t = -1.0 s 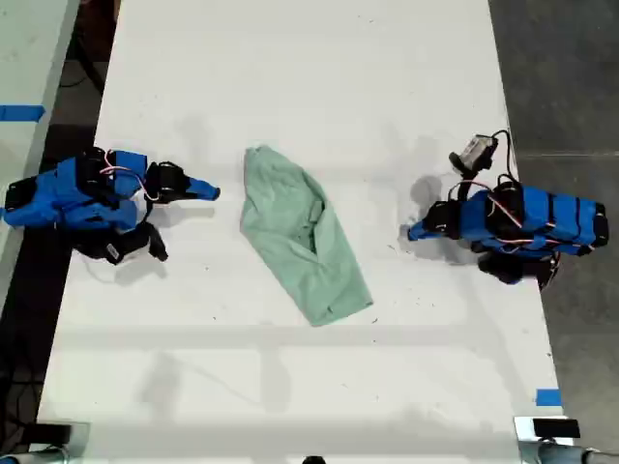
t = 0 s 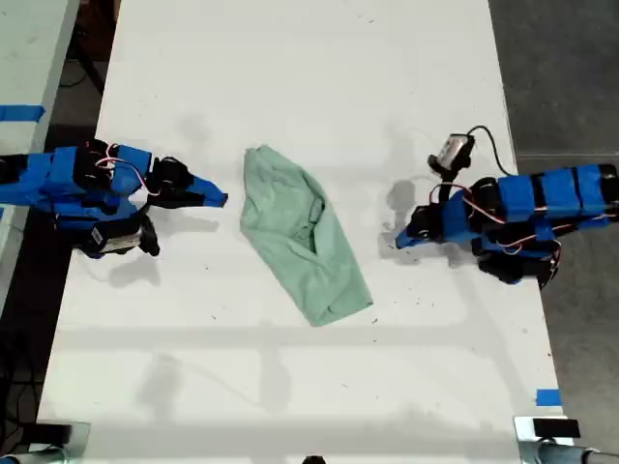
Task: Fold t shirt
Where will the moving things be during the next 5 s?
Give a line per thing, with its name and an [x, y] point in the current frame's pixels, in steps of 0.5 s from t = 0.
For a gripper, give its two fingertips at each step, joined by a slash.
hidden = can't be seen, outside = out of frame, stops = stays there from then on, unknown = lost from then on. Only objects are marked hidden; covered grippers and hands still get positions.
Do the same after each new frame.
green t-shirt: [302, 237] [302, 237] [302, 239] [297, 245] [291, 251] [287, 256] [280, 241] [272, 219] stops
robot's left gripper: [228, 203]/[228, 203] [300, 290]/[315, 289] [310, 306]/[311, 306] [275, 324]/[276, 325] [271, 312]/[271, 312] [273, 325]/[286, 328] [272, 312]/[272, 312] [225, 179]/[235, 172] [189, 157]/[189, 157] [213, 226]/[215, 225] [212, 223]/[216, 221]
robot's right gripper: [399, 239]/[399, 239] [359, 264]/[376, 266] [351, 275]/[361, 275] [325, 302]/[327, 302] [317, 296]/[318, 295] [313, 295]/[314, 295] [302, 290]/[303, 290] [288, 184]/[304, 193] [362, 164]/[363, 164] [401, 247]/[401, 247] [412, 248]/[419, 249]

